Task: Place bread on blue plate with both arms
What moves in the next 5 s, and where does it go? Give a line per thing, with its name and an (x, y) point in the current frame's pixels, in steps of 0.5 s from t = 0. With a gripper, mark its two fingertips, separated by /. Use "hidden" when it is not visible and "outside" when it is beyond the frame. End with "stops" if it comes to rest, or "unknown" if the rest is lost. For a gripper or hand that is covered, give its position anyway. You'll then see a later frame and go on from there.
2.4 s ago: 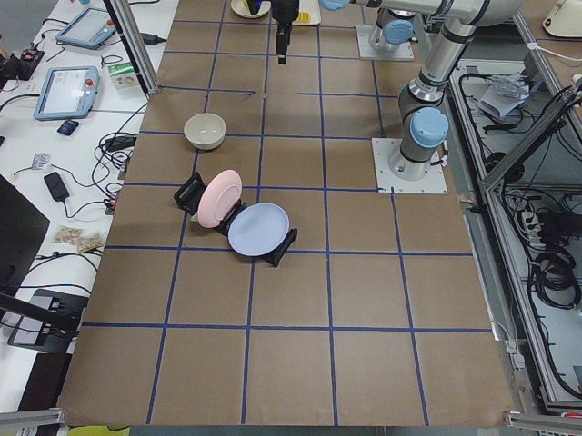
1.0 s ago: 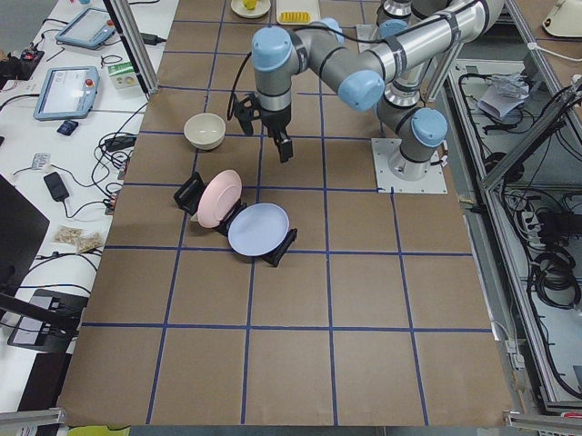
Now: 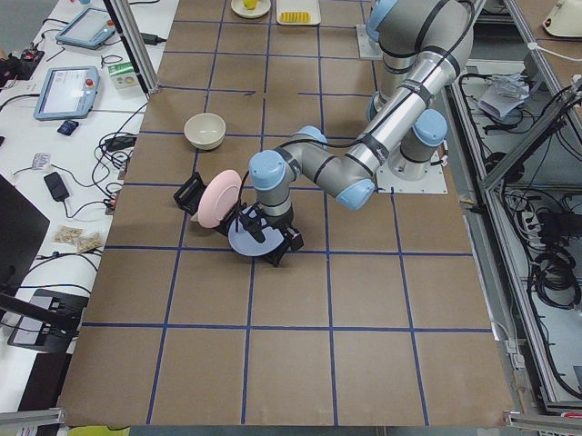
blue plate: (258, 229) (258, 229) (258, 229) (258, 229) (258, 229) (264, 228) (281, 197) (290, 152) (274, 102) (268, 94) (269, 92)
robot's left gripper: (294, 249)/(277, 229) (292, 253)/(275, 235) (285, 254)/(269, 237) (280, 250)/(273, 244) (276, 247)/(276, 247) (278, 246)/(278, 246) (295, 222)/(295, 222) (310, 173)/(310, 173) (284, 125)/(284, 125) (275, 110)/(275, 110) (279, 103)/(279, 103)
robot's right gripper: outside (287, 14)/(287, 3) (290, 21)/(290, 11) (292, 25)/(292, 16) (292, 25)/(293, 19) (291, 21)/(291, 19) (285, 6)/(285, 4) outside outside outside (266, 7)/(267, 6)

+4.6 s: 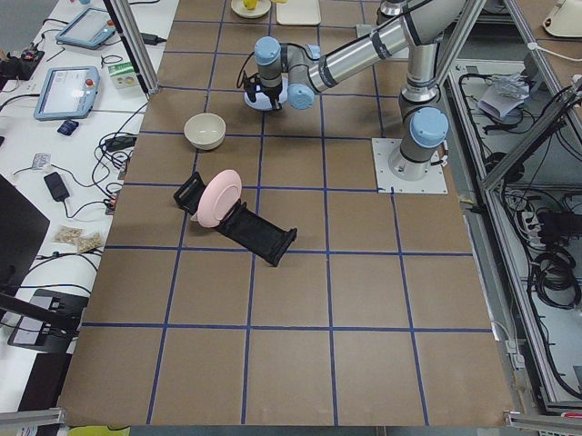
robot's left gripper: (276, 107)/(276, 107) (278, 106)/(278, 104) (264, 108)/(263, 95) (266, 85)/(266, 69) (276, 68)/(277, 49) (279, 69)/(281, 51) (277, 69)/(281, 52) stops
robot's right gripper: outside (266, 10)/(266, 9) (262, 33)/(263, 32) (267, 63)/(267, 62) (272, 84)/(272, 83) (272, 92)/(272, 90) (270, 93)/(272, 82) (265, 68)/(268, 57) (272, 18)/(275, 8) outside outside

